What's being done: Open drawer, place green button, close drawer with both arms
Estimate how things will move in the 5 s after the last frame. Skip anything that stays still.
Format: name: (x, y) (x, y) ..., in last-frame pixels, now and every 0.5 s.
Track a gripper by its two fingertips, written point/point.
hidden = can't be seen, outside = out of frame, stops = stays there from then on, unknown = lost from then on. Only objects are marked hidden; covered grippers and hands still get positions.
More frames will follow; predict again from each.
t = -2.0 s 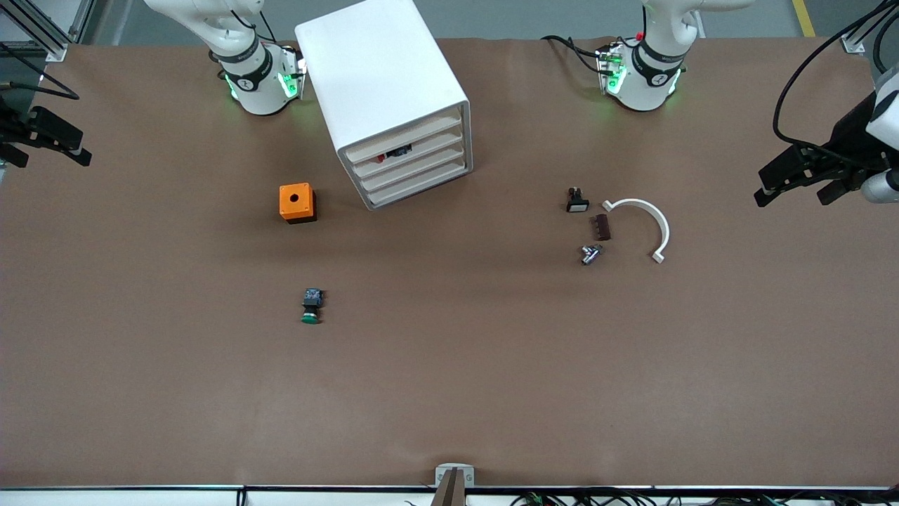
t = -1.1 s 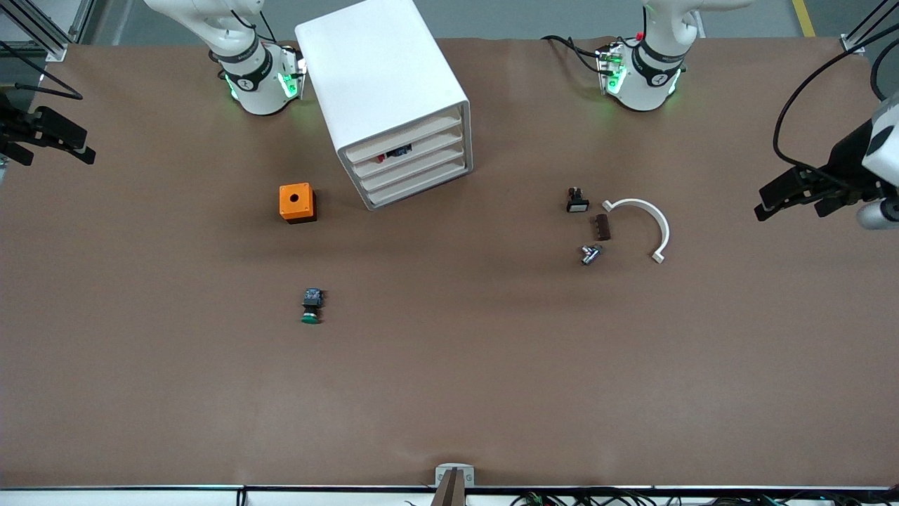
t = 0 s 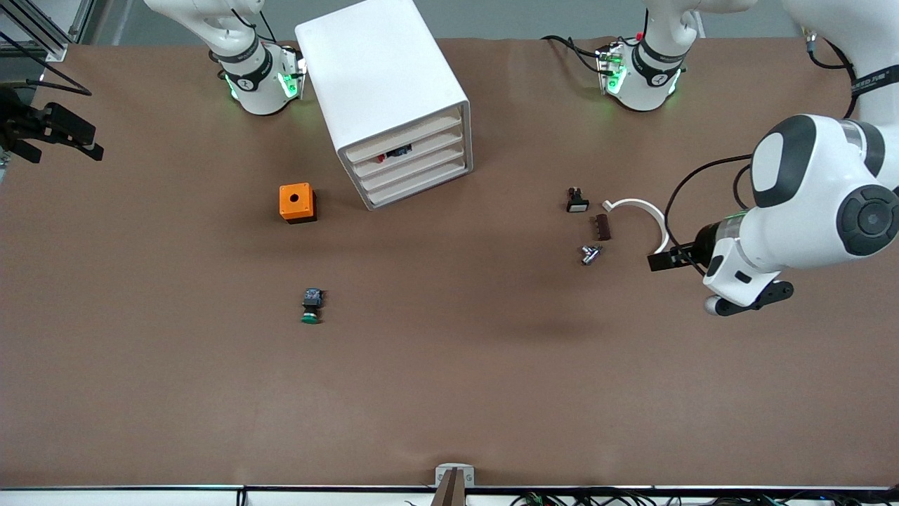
robot's left gripper: (651, 262)/(694, 250) (583, 268)/(614, 238) (527, 271)/(544, 232) (494, 249)/(498, 213) (472, 227)/(470, 198) (457, 205)/(454, 188) (441, 181)/(439, 168) (432, 163)/(430, 151) (429, 150)/(428, 144) (430, 152)/(430, 149) (440, 171)/(439, 168)

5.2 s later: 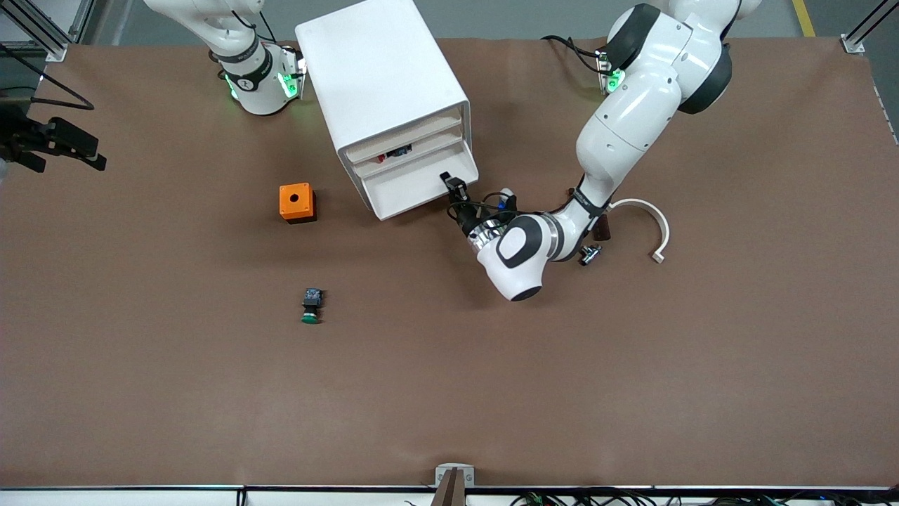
white drawer: (410, 162) (417, 176) (419, 179) stops
robot's left gripper: (443, 176)/(442, 174) (452, 193)/(452, 190) (459, 204)/(458, 197) (460, 226)/(465, 200) (455, 239)/(467, 207) (462, 266)/(483, 232) (475, 298)/(502, 270) (476, 312)/(506, 288) (487, 318)/(520, 296) stops
robot's right gripper: (46, 167)/(103, 165) (58, 194)/(112, 193) (60, 215)/(111, 217) (58, 229)/(109, 231) (104, 261)/(152, 261) (146, 286)/(191, 287) (173, 302)/(216, 302) (213, 303)/(253, 306) (243, 301)/(282, 305) (270, 294)/(306, 299) (290, 292)/(326, 297)

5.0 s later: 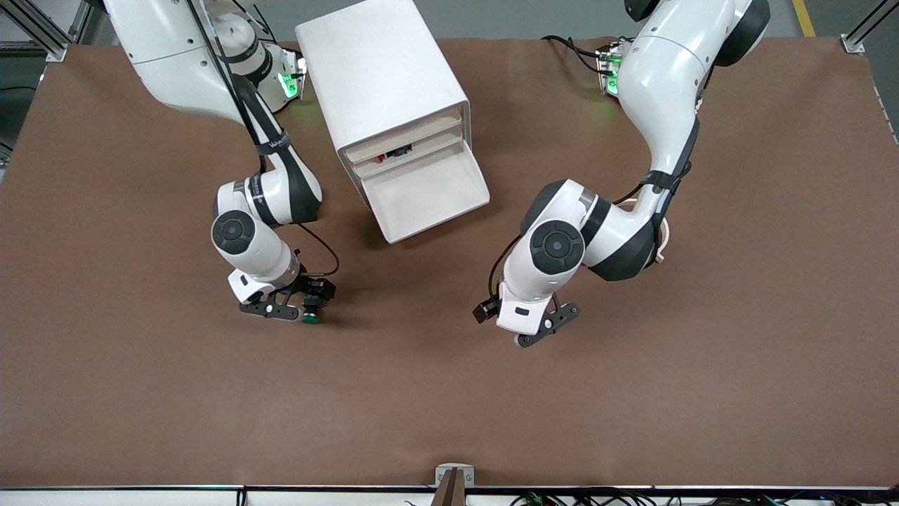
green push button: (312, 305) (312, 305) (312, 305) (312, 305) (309, 305) (295, 302) (275, 293) (267, 272) (293, 242) (342, 214) (374, 207)
robot's right gripper: (291, 292)/(326, 297) (297, 294)/(332, 299) (300, 296)/(332, 300) (309, 298)/(325, 300) (308, 298)/(323, 300) (292, 294)/(308, 297) (273, 279)/(290, 283) (258, 254)/(275, 260) (297, 227)/(313, 236) (349, 198)/(363, 211) (385, 192)/(396, 206)

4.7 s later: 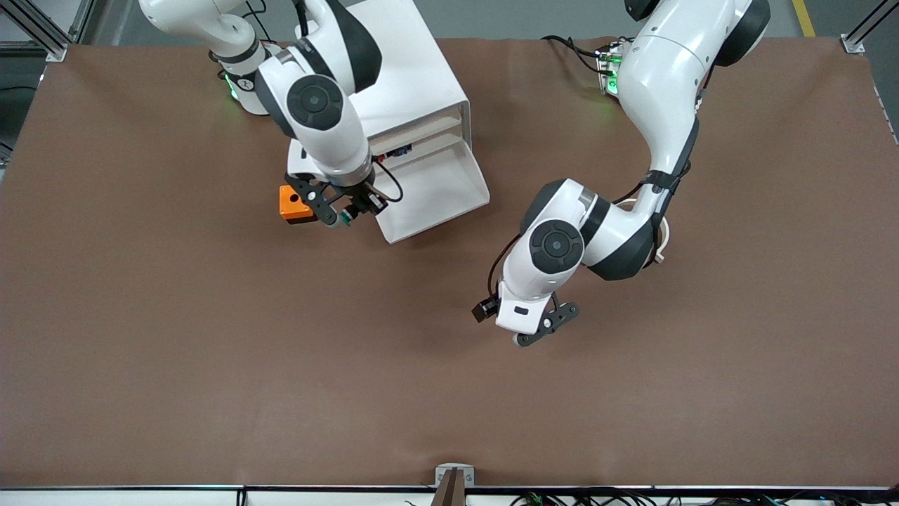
green push button: (353, 209) (385, 205) (409, 205) (422, 205) stops
robot's left gripper: (485, 314)/(520, 293) (479, 309)/(514, 289) (478, 308)/(514, 288) (478, 308)/(513, 288) (474, 304)/(510, 285) (474, 304)/(510, 285) (474, 304)/(510, 285) (474, 305)/(510, 285) (474, 304)/(509, 285) (454, 282)/(490, 267) (434, 253)/(470, 243)
robot's right gripper: (362, 194)/(374, 207) (395, 194)/(405, 208) (417, 195)/(425, 208) (427, 194)/(435, 207) (426, 194)/(434, 208) (427, 194)/(435, 208) (429, 195)/(438, 211) (419, 186)/(440, 216) (370, 200)/(399, 228) (290, 207)/(330, 229) (213, 214)/(259, 227)

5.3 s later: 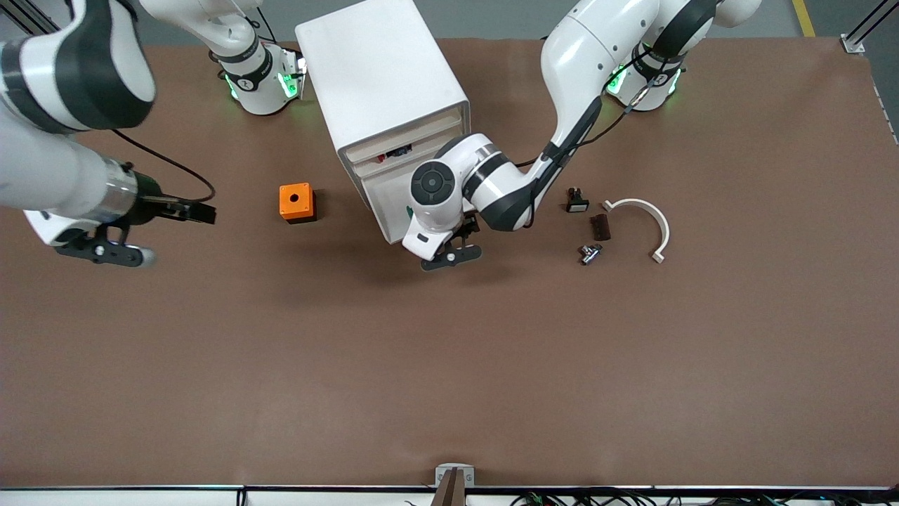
green push button: (423, 207) hidden hidden hidden (400, 166) stops
white drawer: (421, 184) (413, 168) (407, 158) (403, 148) stops
robot's left gripper: (427, 243)/(463, 234) (415, 222)/(449, 212) (397, 201)/(430, 188) (395, 189)/(427, 175) (392, 187)/(425, 173) (395, 203)/(430, 187) (467, 221)/(511, 209) (607, 243)/(654, 232) (687, 247)/(736, 237) (731, 231)/(782, 224) (758, 199)/(809, 193)
robot's right gripper: (161, 209)/(209, 217) (93, 195)/(147, 197) (71, 202)/(125, 202) (66, 202)/(120, 203) (48, 200)/(103, 203) (32, 202)/(90, 205) (20, 196)/(79, 199) (17, 192)/(76, 195) (8, 180)/(69, 184) (17, 165)/(77, 168) (23, 159)/(82, 162)

